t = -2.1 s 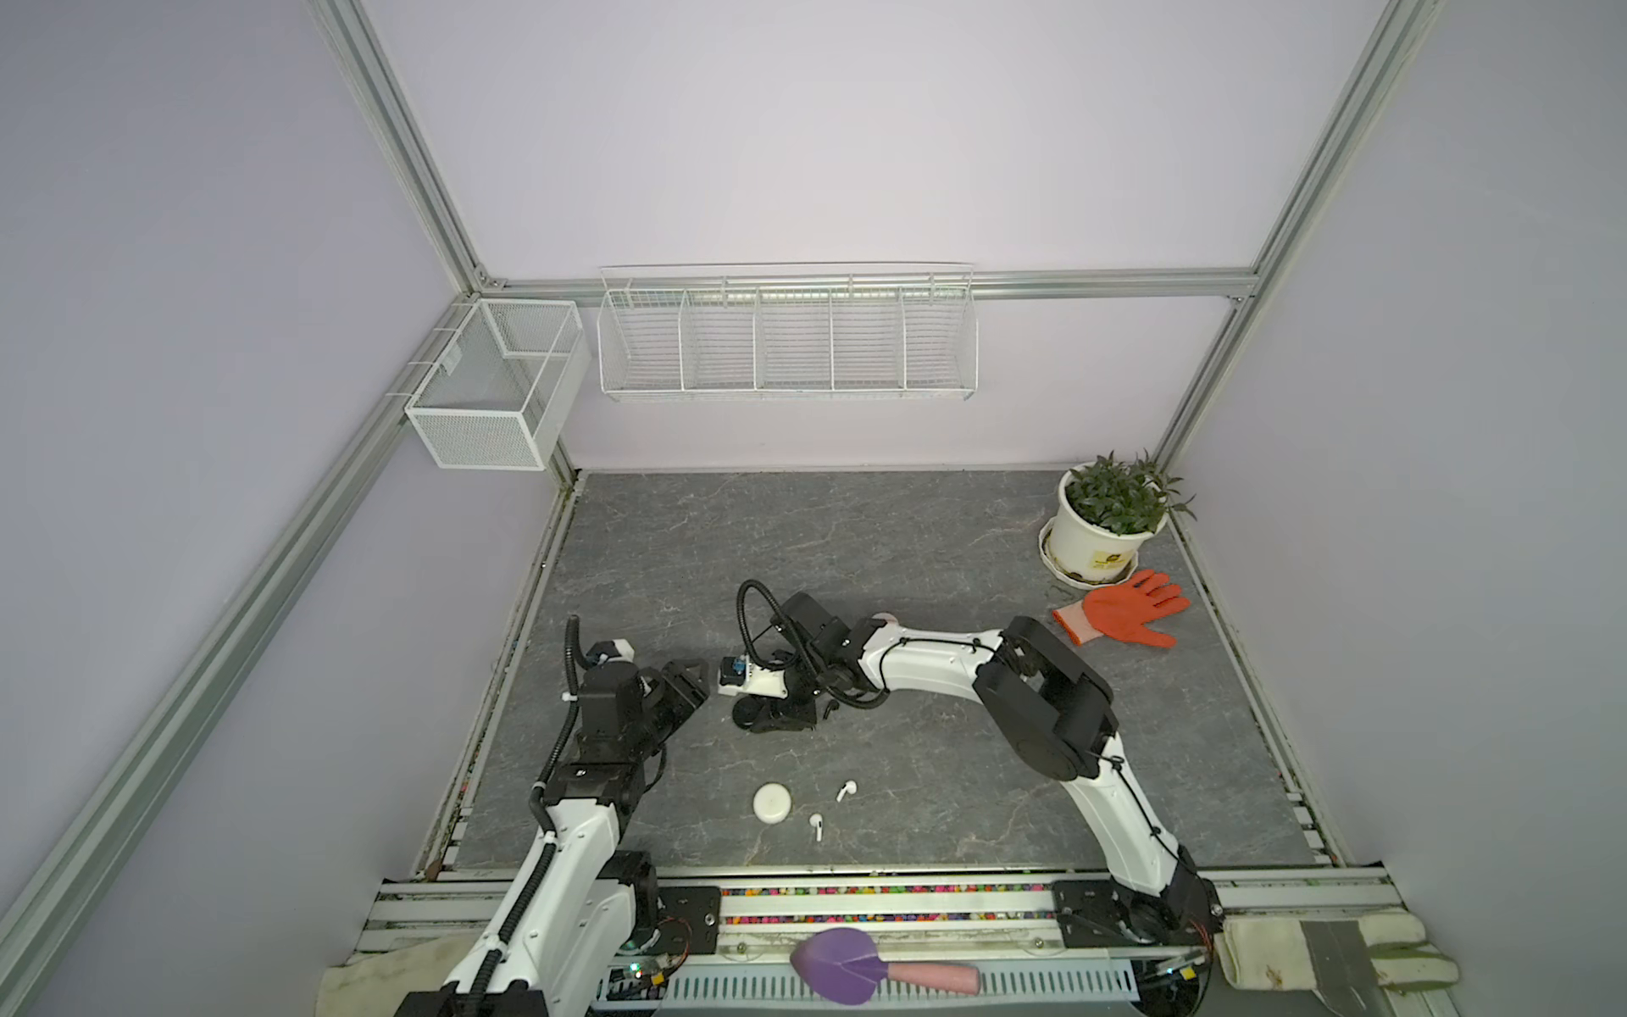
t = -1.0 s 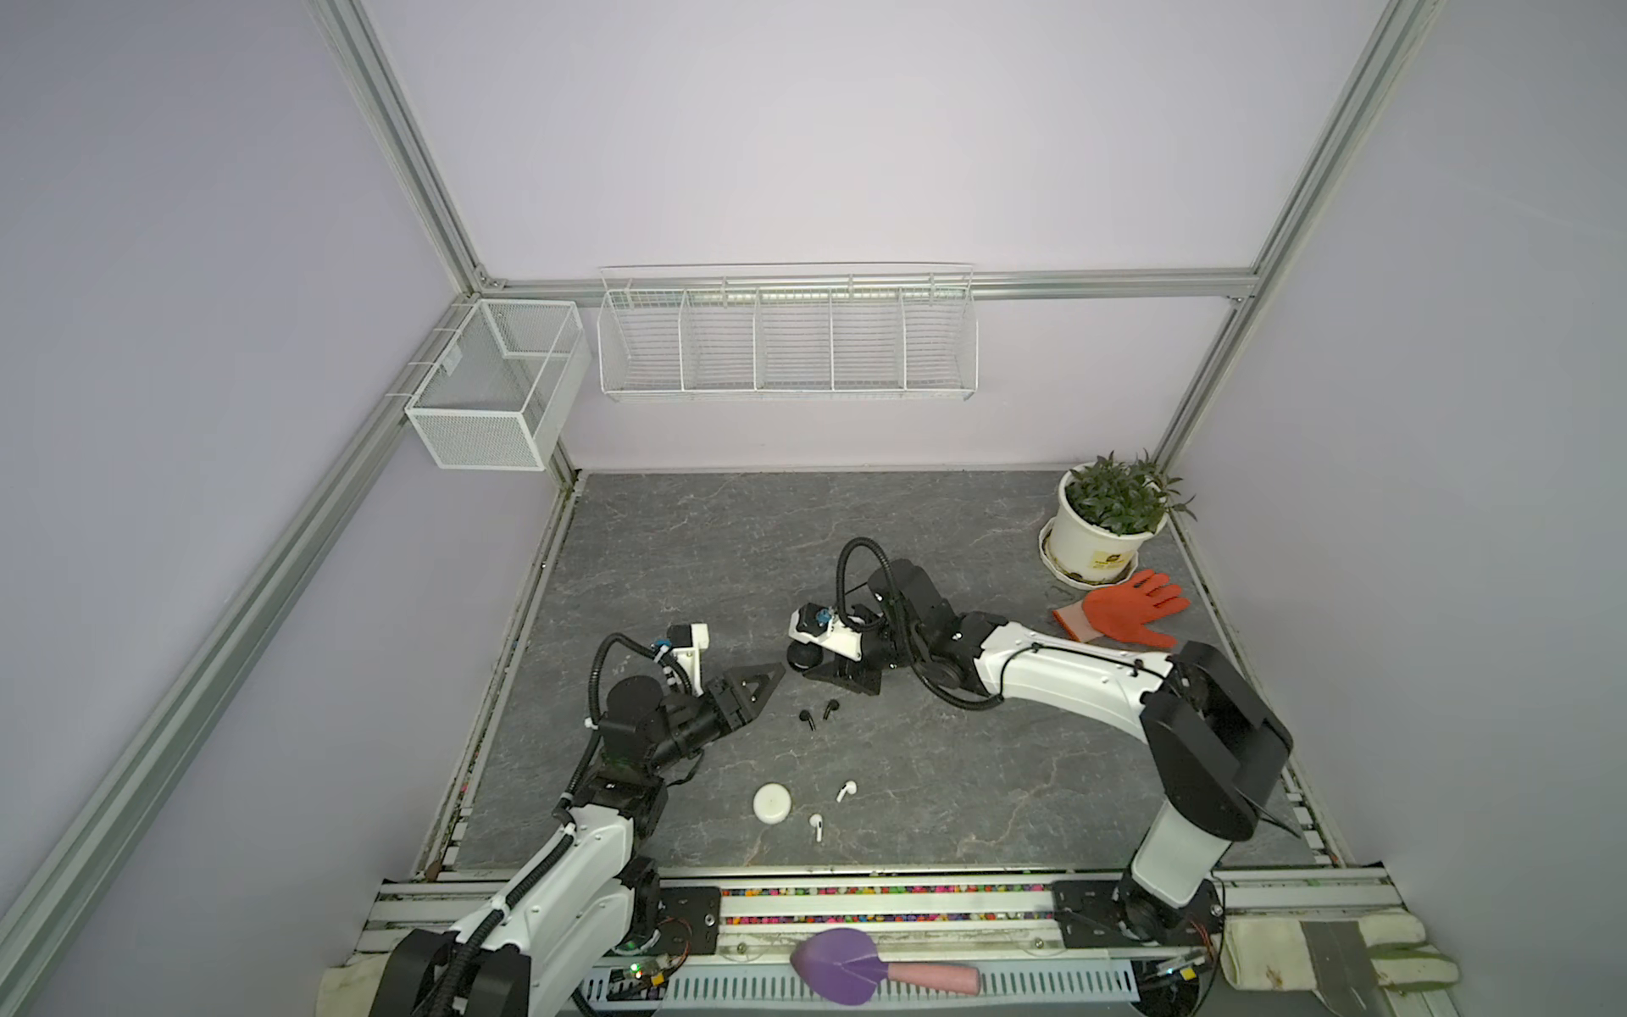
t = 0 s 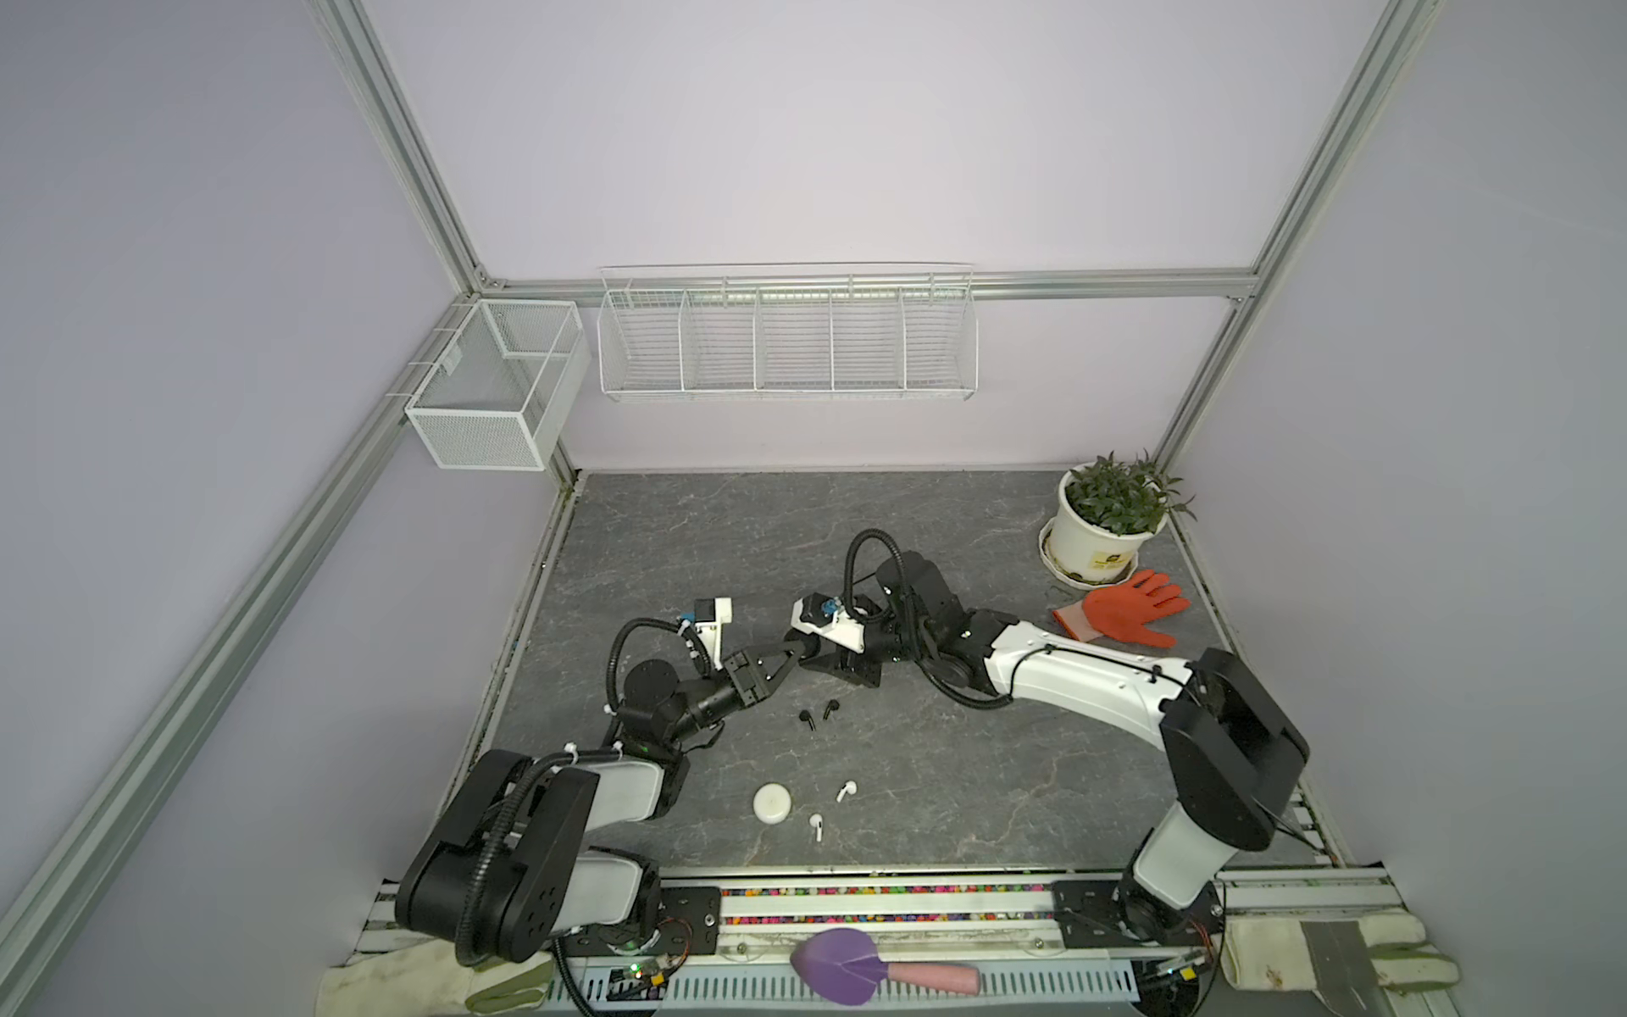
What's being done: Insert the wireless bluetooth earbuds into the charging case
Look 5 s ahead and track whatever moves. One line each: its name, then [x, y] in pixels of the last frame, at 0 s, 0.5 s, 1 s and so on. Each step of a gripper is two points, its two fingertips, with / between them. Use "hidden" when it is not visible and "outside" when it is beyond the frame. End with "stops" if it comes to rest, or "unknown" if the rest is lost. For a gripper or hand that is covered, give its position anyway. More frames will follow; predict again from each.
black round charging case: [801, 646] [804, 636] [814, 635] [829, 641] stops
left gripper: [796, 648]/[796, 661] [799, 634]/[803, 648] [808, 633]/[817, 648] [824, 637]/[834, 654] stops
right gripper: [806, 633]/[801, 661] [814, 622]/[807, 658] [835, 612]/[828, 654] [852, 609]/[854, 644] [837, 622]/[847, 655] [839, 616]/[847, 650] [825, 620]/[837, 648] [825, 616]/[835, 644] [829, 613]/[834, 641] [835, 621]/[840, 645] [839, 624]/[844, 648]

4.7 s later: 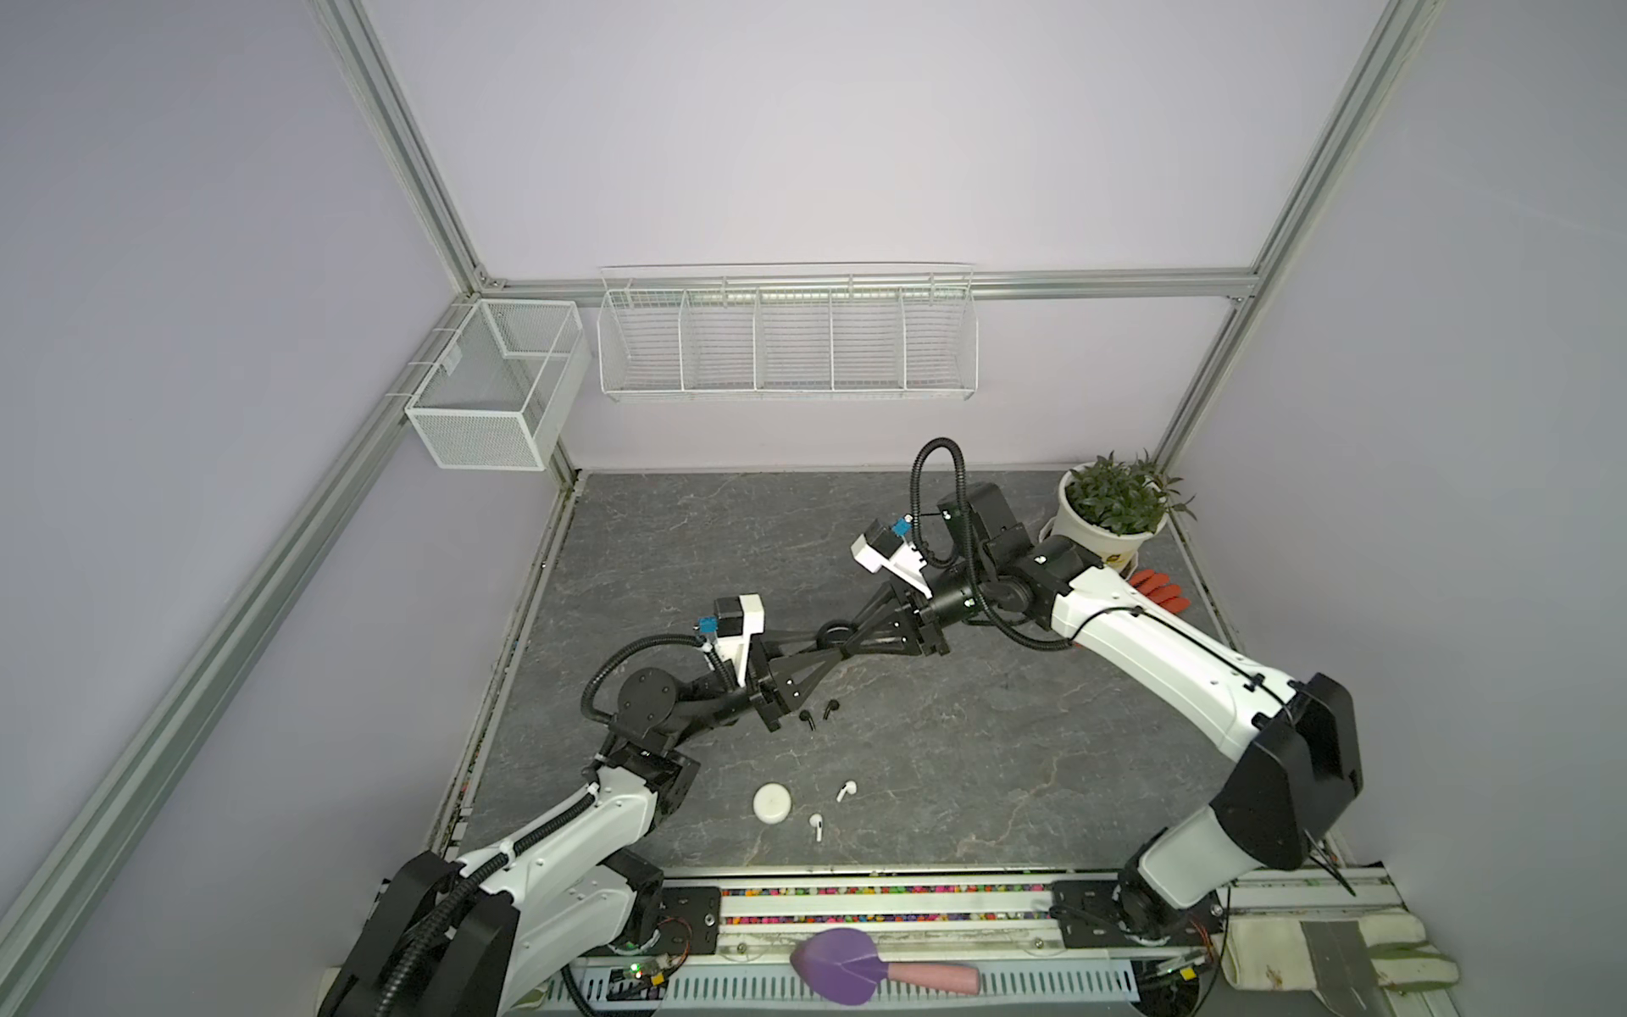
black round charging case: [836, 636] [836, 634] [836, 633] [836, 634] [834, 636] [830, 637] [825, 636] [797, 634] [765, 635] [754, 636] [750, 637]
left gripper: [829, 633]/[844, 651] [829, 633]/[844, 649] [829, 633]/[842, 648] [829, 633]/[841, 648] [826, 634]/[840, 650] [822, 637]/[836, 653] [817, 640]/[830, 655] [790, 642]/[805, 654] [760, 647]/[777, 655] [749, 648]/[767, 656] [745, 650]/[763, 656]
right gripper: [839, 625]/[844, 648] [839, 623]/[844, 648] [857, 605]/[857, 652] [863, 599]/[855, 649] [855, 604]/[841, 639] [845, 602]/[831, 626] [828, 591]/[816, 610] [824, 618]/[826, 636] [804, 683]/[819, 699] [794, 712]/[809, 727] [791, 717]/[803, 730]

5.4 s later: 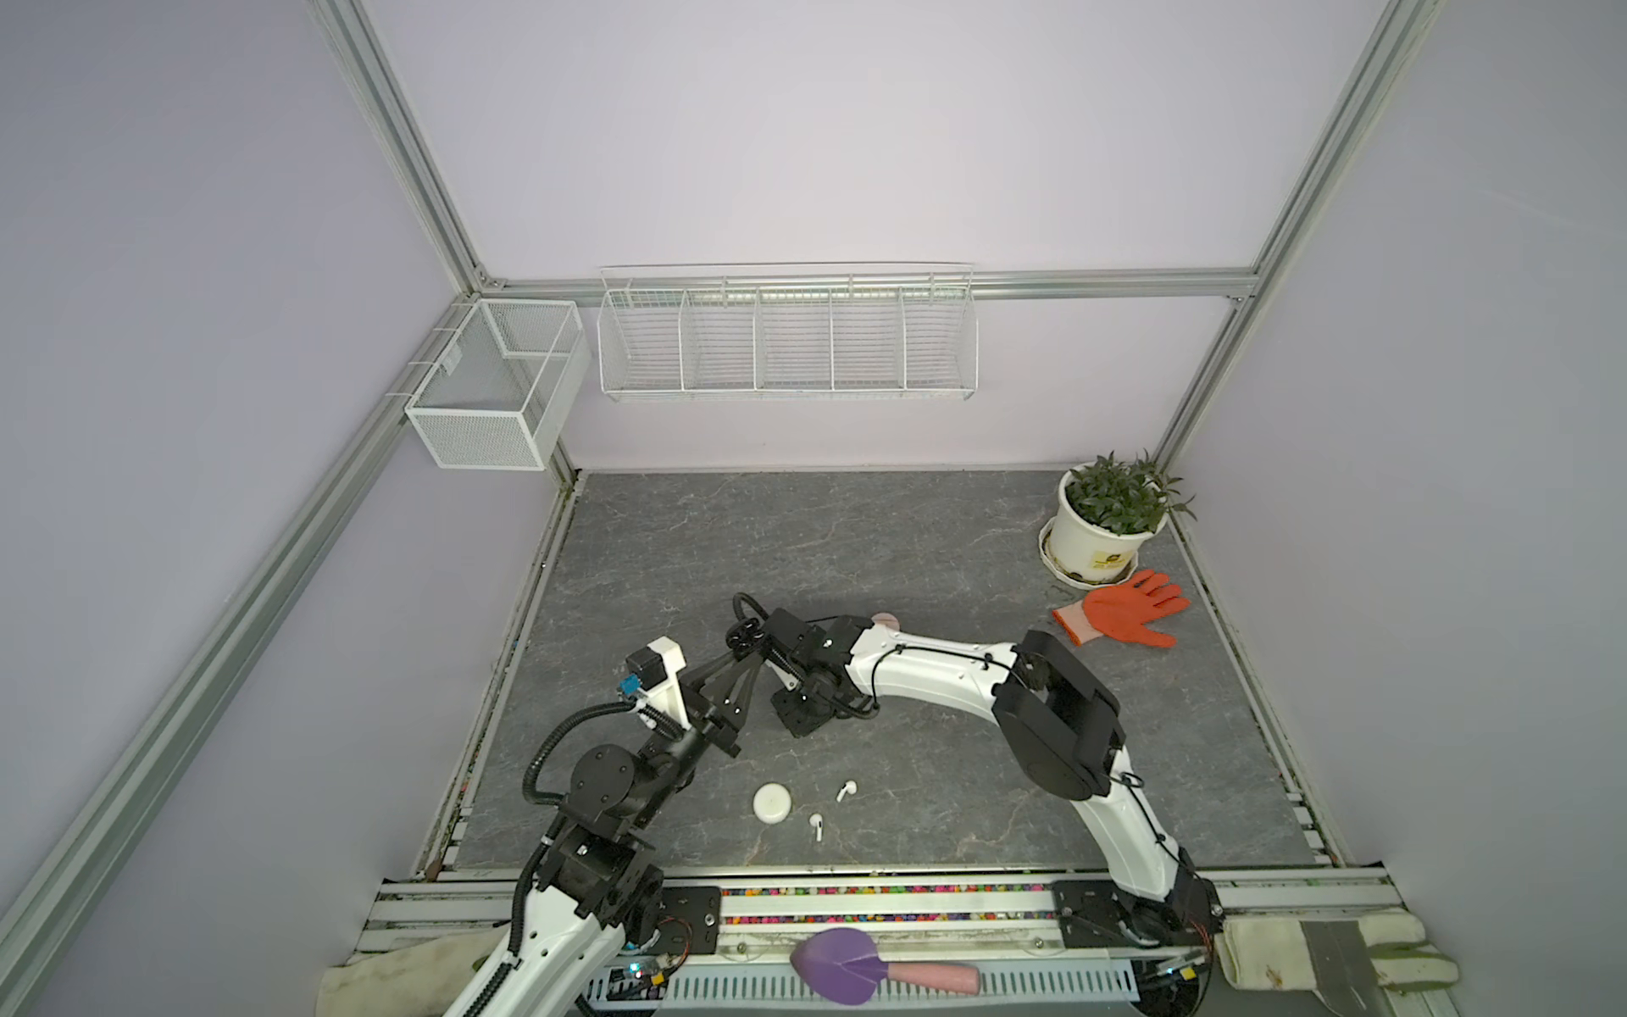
black round charging case: [747, 638] [752, 637] [756, 636] [760, 636] [794, 631] [803, 622] stops
left gripper: [742, 651]/[760, 656] [747, 650]/[764, 656] [751, 649]/[769, 656] [755, 648]/[773, 656] [787, 640]/[803, 650] [796, 631]/[812, 641] stops
right gripper: [788, 720]/[798, 730] [799, 701]/[808, 710] [810, 682]/[819, 691] [821, 664]/[829, 671] [857, 621]/[865, 629] [835, 599]/[840, 609] [800, 591]/[802, 604] [789, 602]/[794, 614] stops

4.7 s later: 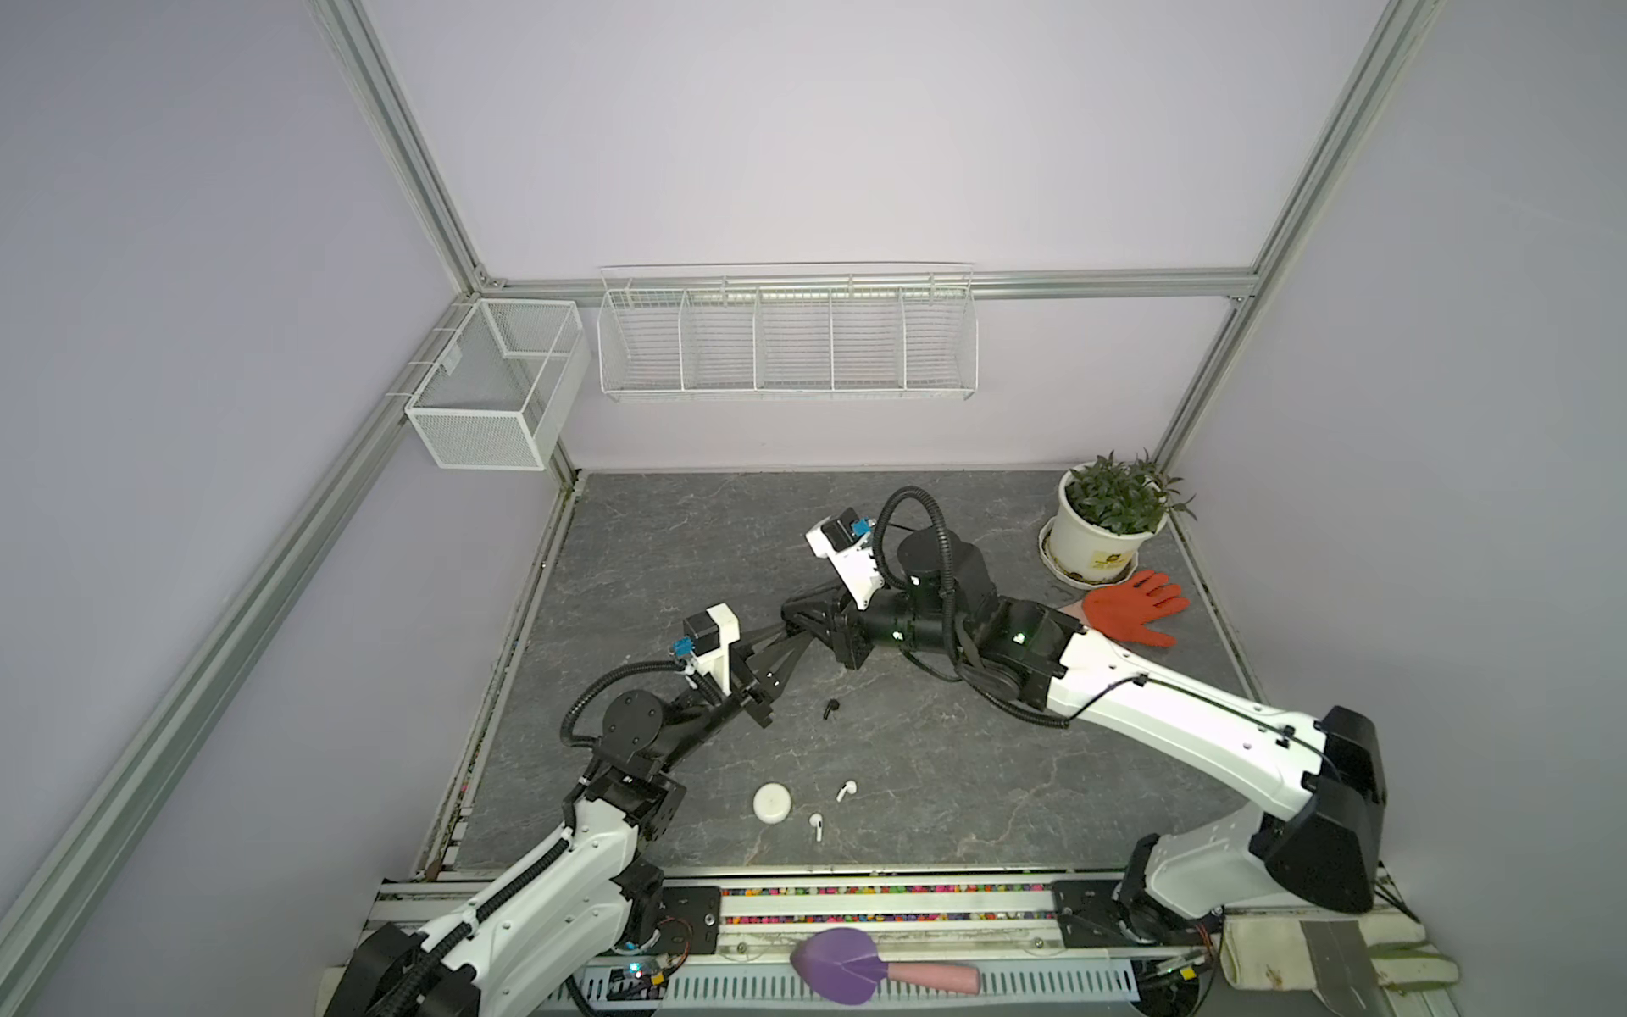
right gripper: [783, 605]/[788, 618] [782, 605]/[787, 618] [780, 605]/[786, 618] [780, 602]/[786, 620] [788, 599]/[796, 618] [844, 600]/[854, 615] [831, 648]/[843, 665] [819, 697]/[831, 714] stops

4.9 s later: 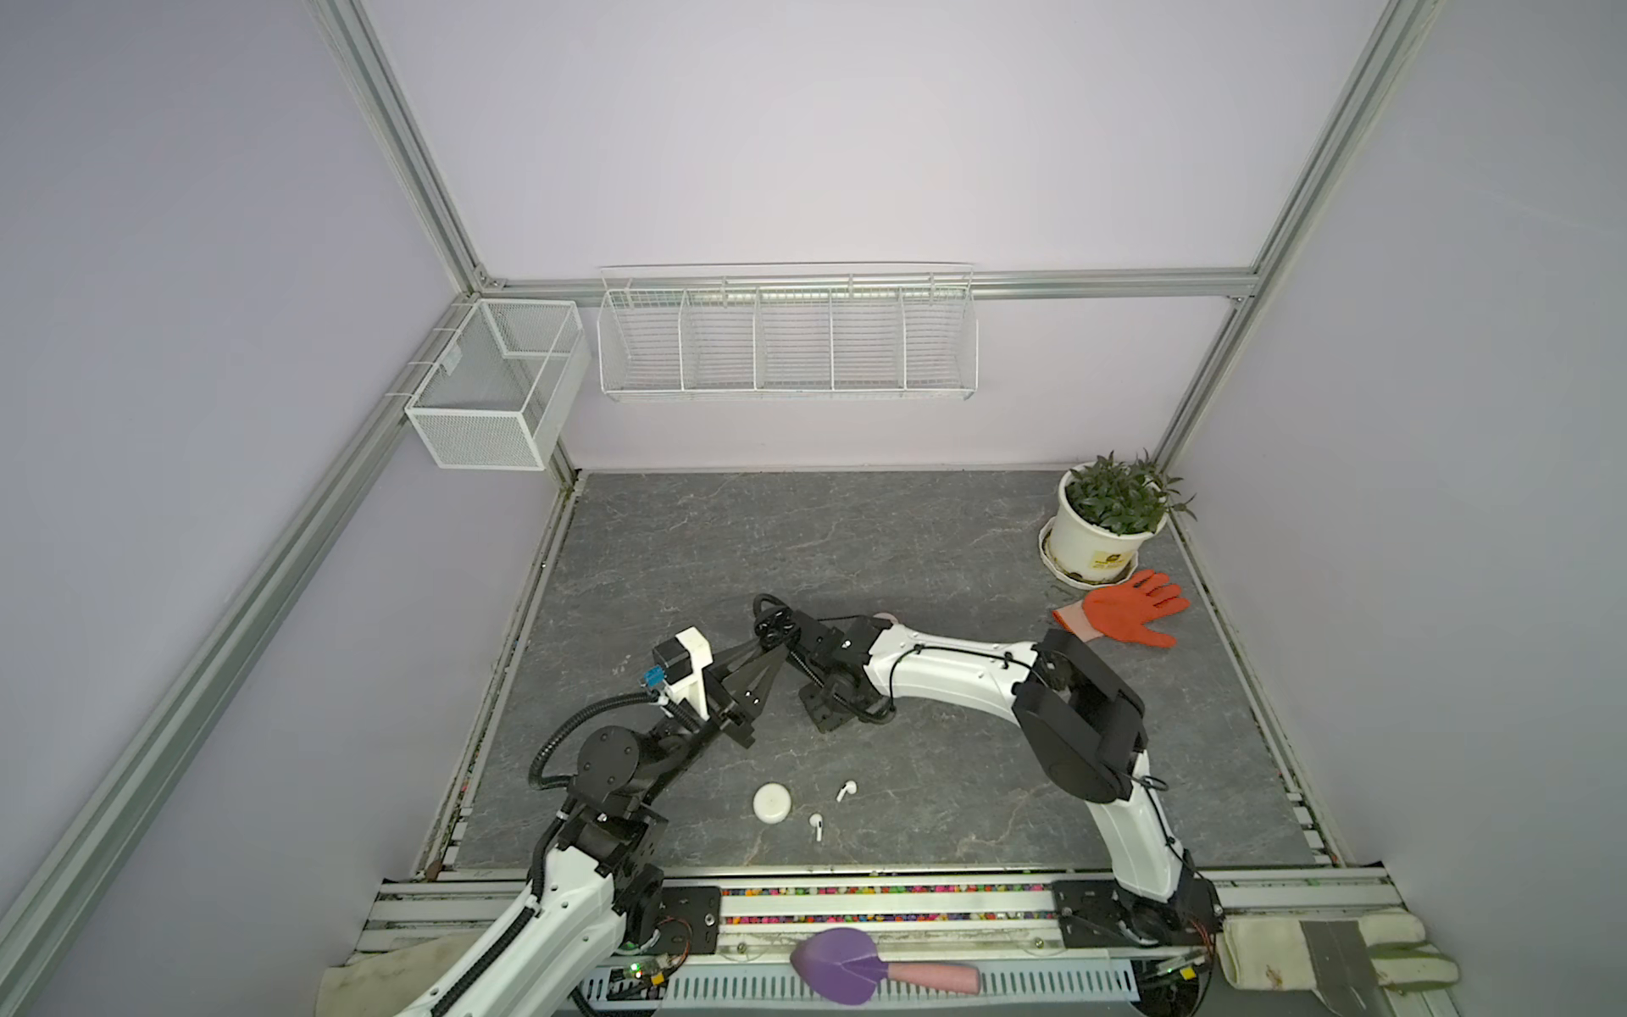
black earbud: hidden hidden hidden hidden hidden hidden hidden [844, 585] [820, 595] [809, 606] [807, 611]
left gripper: [768, 641]/[788, 648] [768, 641]/[788, 648] [768, 639]/[787, 647] [768, 638]/[786, 646] [768, 638]/[786, 646] [773, 638]/[791, 647] [789, 633]/[807, 643] stops
right gripper: [813, 707]/[829, 727] [815, 709]/[827, 724] [816, 711]/[825, 722] [816, 712]/[824, 722] [820, 705]/[828, 714] [840, 672]/[848, 680] [864, 620]/[870, 629] [850, 584]/[853, 596] [817, 590]/[820, 603] [807, 601]/[809, 613] [804, 604]/[807, 617]

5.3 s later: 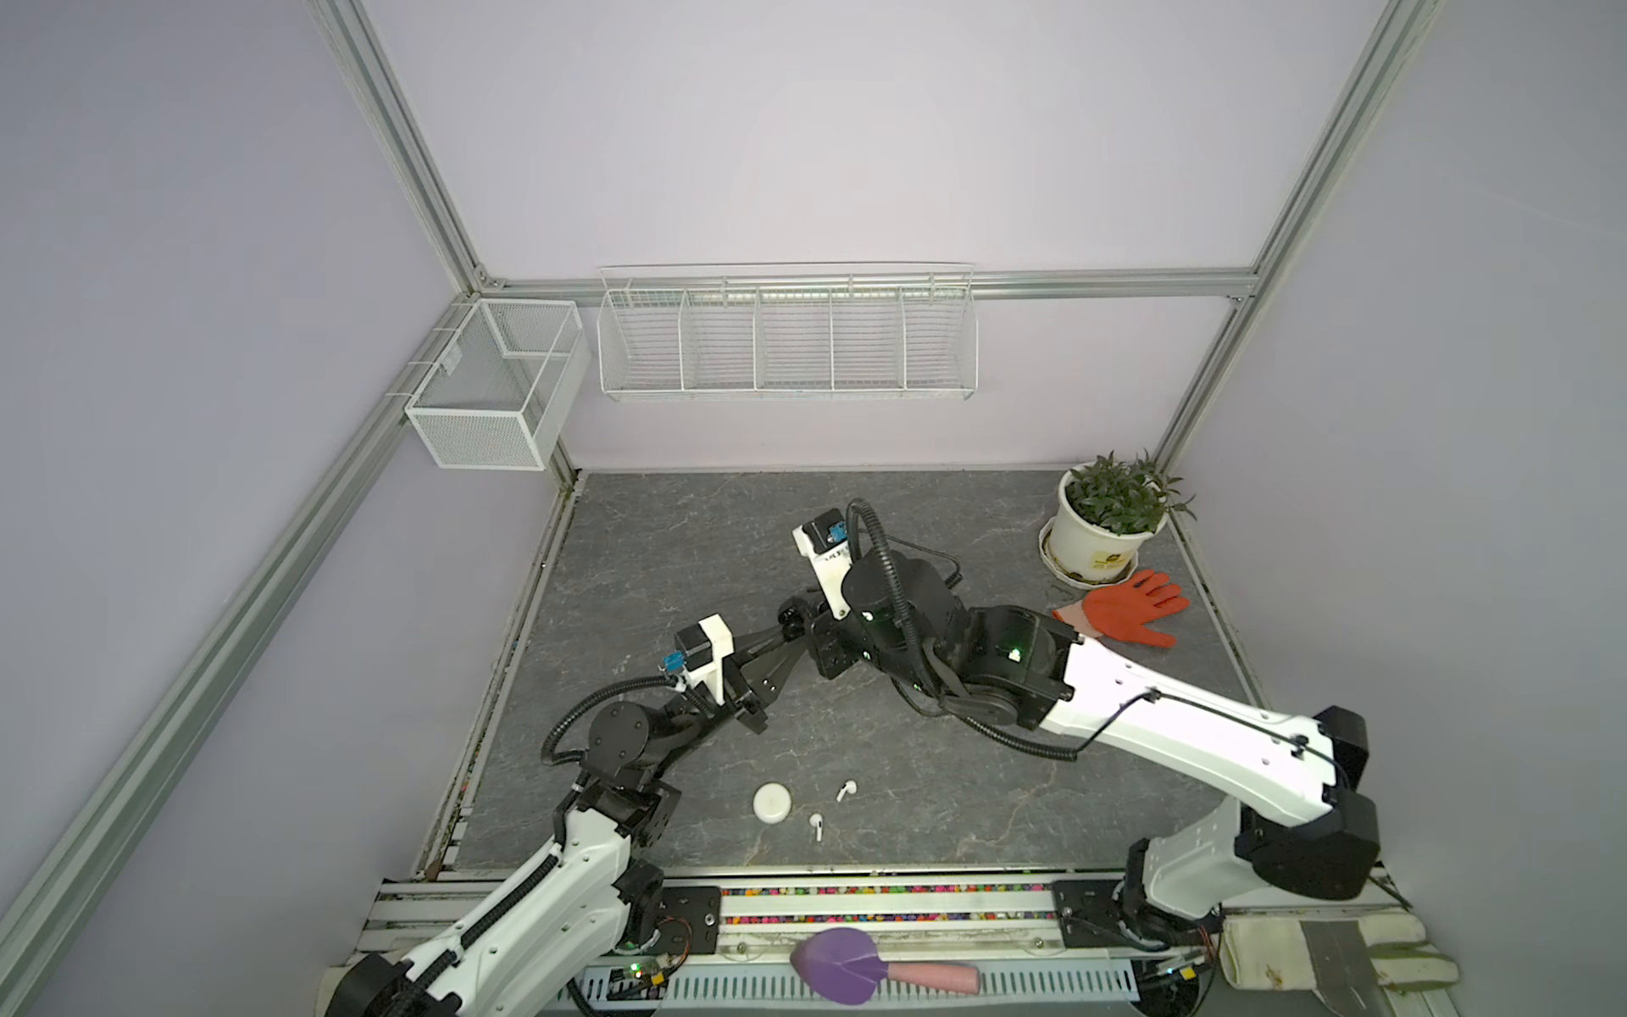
black round charging case: [798, 618] [798, 618] [796, 619] [794, 620] [800, 623] [813, 634] [825, 647] stops
black earbud: [793, 625] [793, 625] [791, 627] [789, 628] [795, 631] [808, 641] [819, 653] hidden hidden hidden hidden
black earbud: [806, 613] [806, 613] [805, 615] [804, 617] [812, 622] [825, 635] [834, 648] hidden hidden hidden hidden
left gripper: [791, 628]/[808, 638] [791, 628]/[808, 638] [788, 629]/[806, 639] [786, 630]/[804, 640] [793, 632]/[811, 644] [805, 639]/[821, 653] [818, 649]/[831, 665] stops
right gripper: [803, 605]/[806, 618] [803, 605]/[806, 618] [801, 606]/[805, 621] [799, 607]/[804, 625] [810, 587]/[815, 602] [817, 593]/[826, 602] [813, 630]/[829, 635] [816, 638]/[831, 647] [821, 643]/[836, 651] [862, 621]/[862, 662] [862, 625]/[864, 666]

